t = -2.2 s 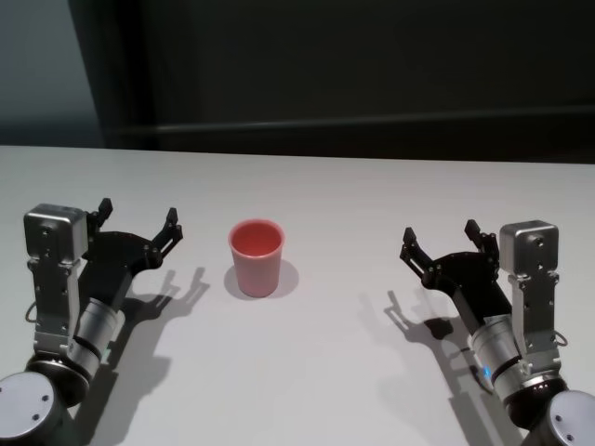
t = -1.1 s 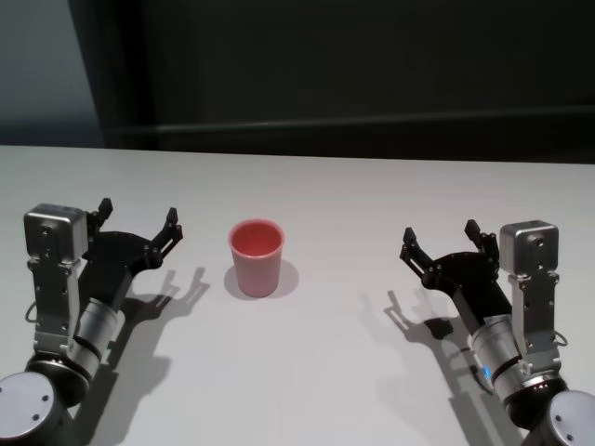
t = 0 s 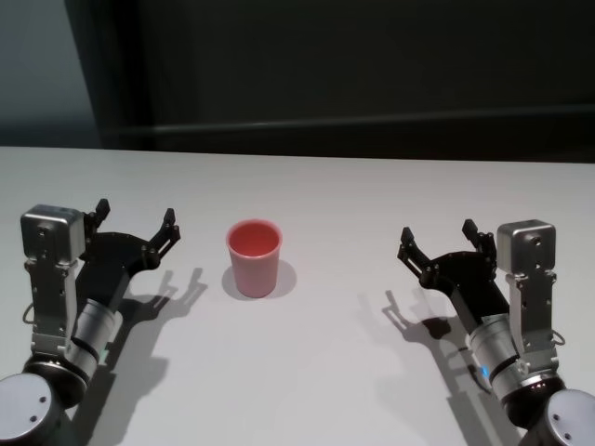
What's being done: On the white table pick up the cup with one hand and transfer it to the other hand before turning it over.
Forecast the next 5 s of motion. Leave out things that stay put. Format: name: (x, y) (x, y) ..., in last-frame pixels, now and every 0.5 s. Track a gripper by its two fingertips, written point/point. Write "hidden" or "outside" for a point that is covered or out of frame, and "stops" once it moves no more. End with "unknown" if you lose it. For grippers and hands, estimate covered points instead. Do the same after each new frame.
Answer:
robot's left gripper: (109, 204)/(169, 213) (109, 204)/(169, 213) (109, 204)/(169, 213) (109, 204)/(169, 213) (109, 204)/(169, 213) (110, 203)/(170, 213) (115, 189)/(175, 203) (119, 154)/(177, 185) (147, 129)/(192, 183) (186, 145)/(209, 210) (214, 182)/(216, 247)

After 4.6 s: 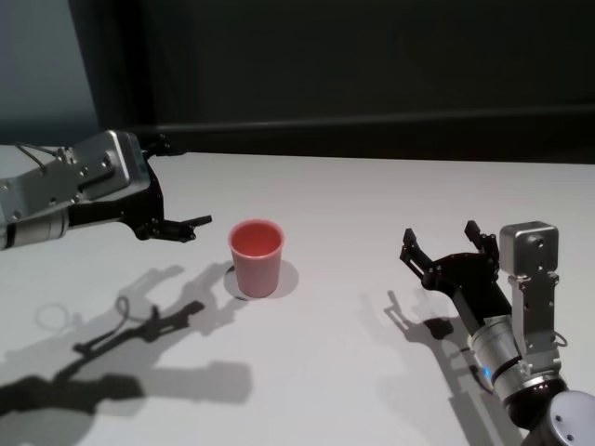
pink plastic cup: (256, 257) (256, 257) (256, 257) (256, 257) (256, 257) (256, 257) (256, 257) (253, 259) (258, 246) (258, 216) (260, 164)
robot's left gripper: (193, 153)/(211, 219) (219, 188)/(218, 253) (244, 207)/(229, 268) (256, 218)/(234, 275) (256, 235)/(231, 289) (258, 251)/(234, 301) (262, 258)/(244, 295) (259, 265)/(249, 285) (259, 264)/(257, 271) (265, 231)/(264, 235) (275, 183)/(276, 188)

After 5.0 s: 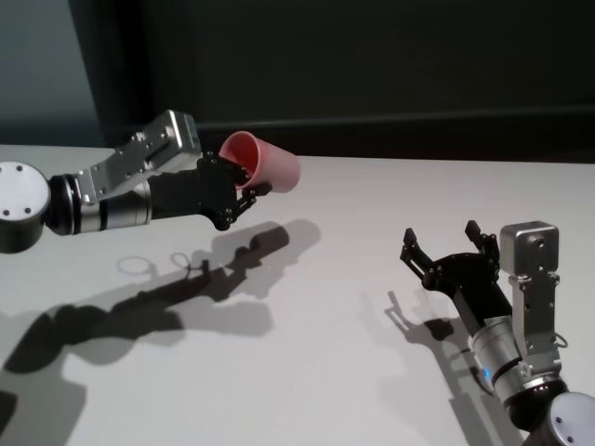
pink plastic cup: (260, 164) (288, 133) (301, 90) (312, 65) (340, 65) (367, 70) (369, 80) (366, 77) stops
robot's left gripper: (275, 183)/(276, 188) (295, 143)/(297, 147) (312, 101)/(314, 105) (328, 77)/(330, 81) (352, 74)/(355, 78) (373, 81)/(375, 85) stops
robot's right gripper: (408, 229)/(467, 223) (408, 229)/(467, 223) (408, 229)/(467, 223) (408, 229)/(467, 223) (408, 229)/(467, 223) (408, 229)/(467, 223) (408, 229)/(467, 223) (408, 228)/(466, 222) (396, 221)/(452, 214) (395, 203)/(444, 202) (421, 178)/(455, 189)

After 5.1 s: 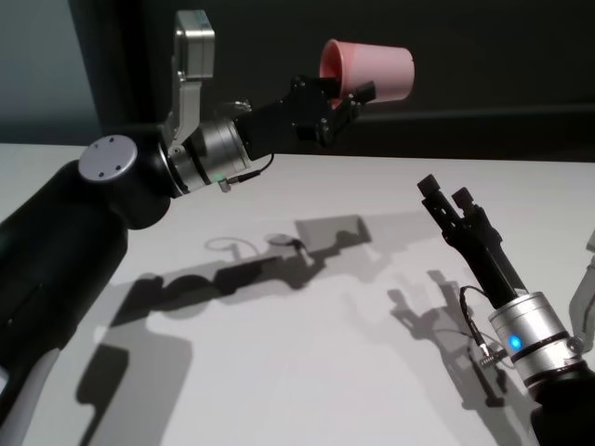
robot's right gripper: (426, 173)/(457, 186) (438, 141)/(455, 161) (424, 118)/(431, 138) (408, 109)/(411, 129) (404, 97)/(405, 117) (407, 85)/(403, 103) (409, 79)/(401, 96) (417, 74)/(406, 91) (418, 66)/(405, 83) (411, 60)/(397, 77) (405, 58)/(390, 75)

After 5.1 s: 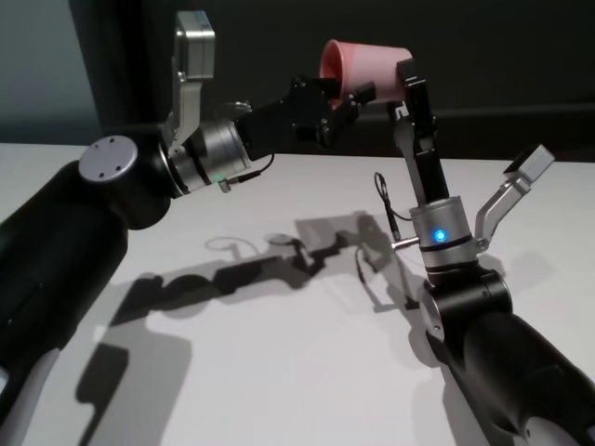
robot's left gripper: (374, 85)/(376, 89) (374, 85)/(376, 89) (374, 85)/(377, 89) (375, 85)/(377, 88) (375, 85)/(377, 89) (374, 85)/(377, 89) (374, 85)/(376, 89) (374, 84)/(377, 89) (374, 79)/(383, 92) (364, 74)/(384, 103) (336, 77)/(365, 116)

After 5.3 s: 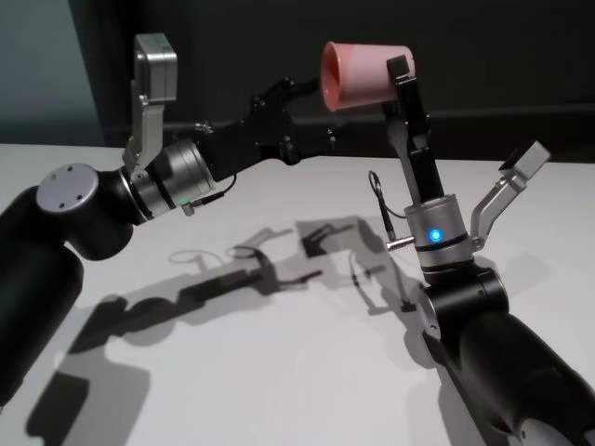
pink plastic cup: (366, 75) (364, 75) (364, 75) (365, 75) (365, 75) (366, 75) (358, 72) (335, 93) (324, 135) (325, 179) (326, 224)
robot's left gripper: (310, 82)/(344, 120) (238, 102)/(285, 125) (177, 146)/(231, 154) (172, 175)/(227, 183) (165, 194)/(221, 203) (157, 200)/(213, 208) stops
robot's right gripper: (394, 57)/(382, 69) (394, 56)/(382, 69) (394, 56)/(382, 69) (394, 57)/(382, 69) (394, 57)/(382, 69) (394, 56)/(382, 69) (380, 51)/(378, 61) (337, 74)/(357, 73) (316, 119)/(347, 104) (311, 171)/(342, 149) (307, 209)/(336, 185)

